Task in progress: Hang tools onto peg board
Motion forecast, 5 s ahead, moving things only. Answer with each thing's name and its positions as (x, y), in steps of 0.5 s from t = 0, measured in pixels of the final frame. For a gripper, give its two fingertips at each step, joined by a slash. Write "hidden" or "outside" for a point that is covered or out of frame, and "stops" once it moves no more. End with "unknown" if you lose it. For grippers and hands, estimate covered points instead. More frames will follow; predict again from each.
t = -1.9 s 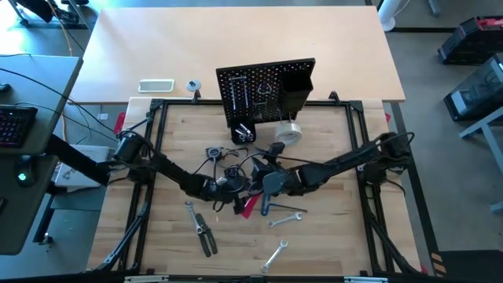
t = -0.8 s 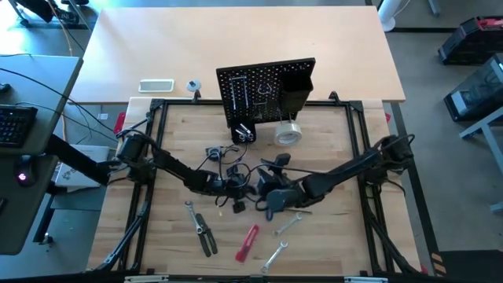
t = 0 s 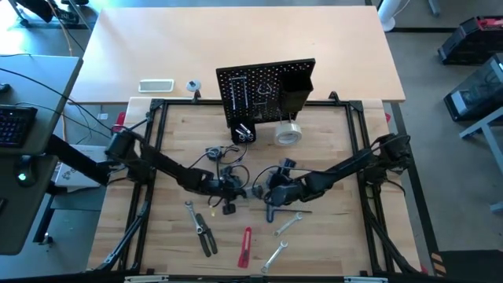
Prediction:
robot's left gripper: (242, 191)/(242, 193) (240, 182)/(241, 190) (244, 182)/(245, 194) (245, 182)/(245, 192) (247, 191)/(247, 192) (248, 186)/(248, 191) (253, 185)/(251, 197) (254, 187)/(251, 199) (256, 184)/(254, 196) (253, 186)/(250, 198) (249, 188)/(247, 198)
robot's right gripper: (267, 181)/(269, 173) (264, 181)/(267, 173) (264, 181)/(266, 173) (262, 179)/(265, 172) (262, 185)/(265, 177) (261, 195)/(262, 185) (262, 198)/(262, 188) (261, 199)/(262, 187) (259, 201)/(260, 190) (258, 197)/(259, 188) (259, 193)/(260, 188)

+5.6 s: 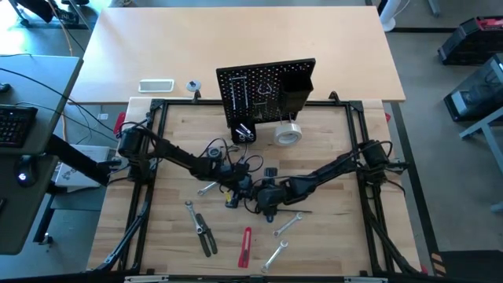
robot's left gripper: (248, 191)/(245, 200) (246, 190)/(243, 198) (245, 186)/(242, 195) (245, 168)/(243, 177) (242, 134)/(244, 144) (241, 120)/(243, 130) (244, 124)/(245, 133) (246, 118)/(247, 128) stops

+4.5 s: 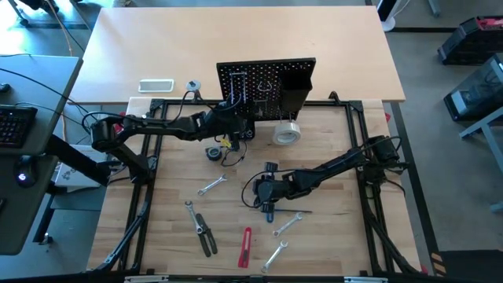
silver wrench: (194, 217) (194, 217) (194, 217) (194, 217) (194, 217) (194, 217) (194, 217) hidden hidden hidden (229, 172)
robot's left gripper: (243, 116)/(246, 128) (242, 117)/(244, 130) (224, 132)/(225, 145) (216, 156)/(215, 169) (204, 189)/(201, 202) (195, 205)/(191, 218) (197, 205)/(191, 216) (197, 212)/(196, 212) (202, 204)/(202, 204) (217, 190)/(217, 190) (226, 171)/(226, 171)
robot's right gripper: (255, 188)/(255, 184) (255, 188)/(255, 184) (256, 188)/(256, 184) (258, 189)/(258, 185) (253, 196)/(252, 192) (250, 196)/(249, 192) (248, 195)/(248, 191) (248, 195)/(248, 191) (248, 195)/(248, 191) (248, 192)/(248, 188) (259, 178)/(260, 173)

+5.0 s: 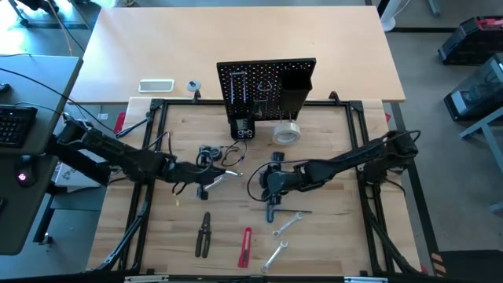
silver wrench: (229, 172) (229, 147) (229, 121) (230, 112) (230, 109) (229, 103) (232, 98) stops
robot's left gripper: (226, 171)/(226, 171) (231, 137)/(231, 137) (229, 116)/(229, 116) (230, 114)/(230, 114) (231, 114)/(231, 114) (228, 106)/(228, 106) (236, 100)/(236, 102) (227, 92)/(230, 99) (213, 107)/(215, 116) (206, 153)/(206, 161) (202, 175)/(203, 183)
robot's right gripper: (259, 178)/(260, 173) (271, 169)/(271, 165) (272, 169)/(273, 164) (272, 167)/(273, 162) (272, 167)/(273, 162) (272, 167)/(273, 162) (271, 166)/(272, 162) (274, 171)/(274, 166) (271, 189)/(271, 184) (266, 191)/(265, 186) (251, 193)/(251, 189)

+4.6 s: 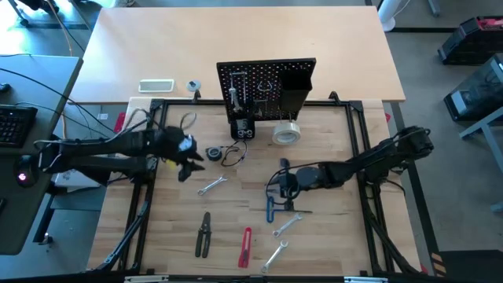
silver wrench: (212, 186) (213, 185) (213, 184) (214, 184) (215, 184) (216, 185) (218, 185) (221, 185) (224, 185) stops
robot's left gripper: (204, 161)/(204, 169) (201, 179)/(202, 186) (197, 189)/(198, 197) (198, 185)/(200, 193) (199, 186)/(201, 194) (201, 185)/(202, 191) (203, 186)/(203, 188) (205, 188)/(205, 189) (210, 188)/(210, 189) (213, 186)/(213, 187) (214, 186)/(214, 187)
robot's right gripper: (264, 190)/(264, 185) (246, 194)/(246, 189) (234, 188)/(234, 184) (234, 188)/(234, 184) (234, 187)/(233, 183) (234, 183)/(233, 178) (233, 182)/(232, 177) (233, 181)/(232, 176) (234, 185)/(233, 178) (230, 188)/(229, 181) (235, 185)/(235, 180)

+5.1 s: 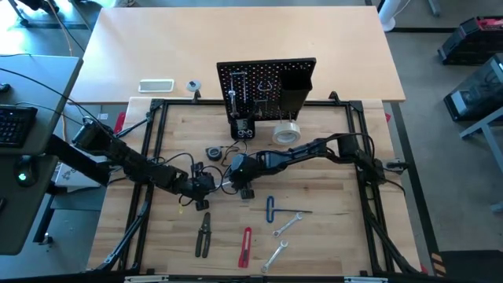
silver wrench: (226, 184) (231, 186) (237, 185) (248, 174) (244, 147) (243, 142) (243, 137) (242, 131) (232, 145) stops
robot's left gripper: (214, 186)/(214, 187) (215, 184)/(215, 185) (212, 169)/(212, 171) (205, 155)/(207, 161) (204, 151)/(206, 157) (203, 154)/(206, 160) (204, 155)/(206, 160) (206, 147)/(209, 152) (220, 144)/(222, 149) (231, 142)/(234, 147) (233, 138)/(236, 144)
robot's right gripper: (236, 186)/(235, 181) (238, 189)/(237, 184) (245, 187)/(244, 182) (247, 173)/(247, 168) (255, 147)/(257, 142) (257, 128)/(260, 123) (262, 125)/(266, 120) (255, 134)/(258, 129) (242, 146)/(246, 141) (239, 148)/(242, 143) (238, 148)/(241, 143)

